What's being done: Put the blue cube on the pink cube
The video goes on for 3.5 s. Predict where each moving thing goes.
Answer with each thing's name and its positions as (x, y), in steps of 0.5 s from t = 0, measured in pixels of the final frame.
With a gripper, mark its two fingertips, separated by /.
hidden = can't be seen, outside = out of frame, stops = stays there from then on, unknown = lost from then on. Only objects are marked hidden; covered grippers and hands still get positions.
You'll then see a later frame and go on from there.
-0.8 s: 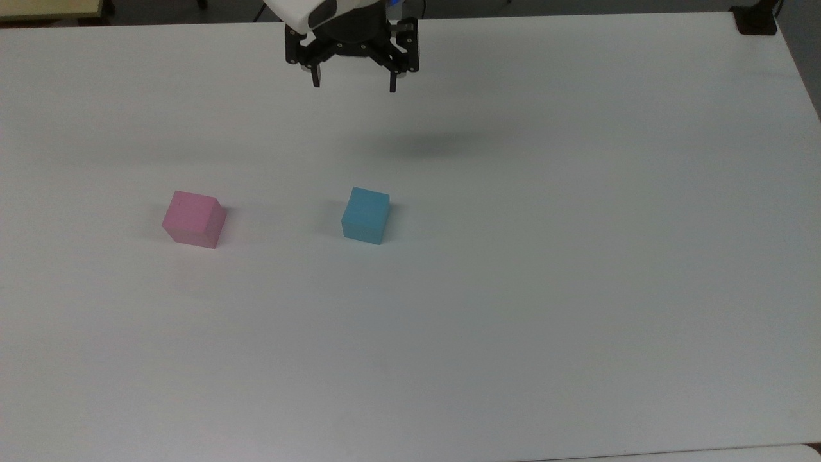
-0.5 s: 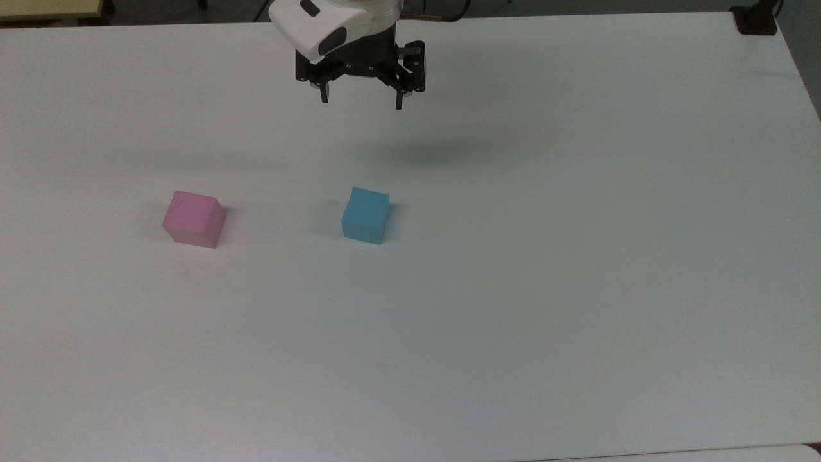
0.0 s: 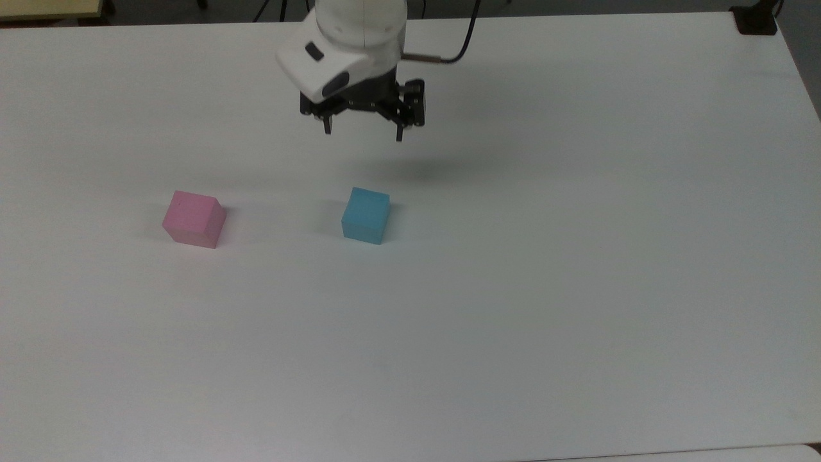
blue cube: (366, 216) (366, 216) (365, 216) (349, 213) (248, 185) (207, 197) (177, 207) (177, 207)
gripper: (331, 127)/(395, 133) (341, 191)/(398, 201) (337, 203)/(392, 213) (344, 213)/(378, 218) (224, 179)/(262, 182) (161, 202)/(200, 208) (151, 188)/(213, 197) (262, 122)/(330, 132)

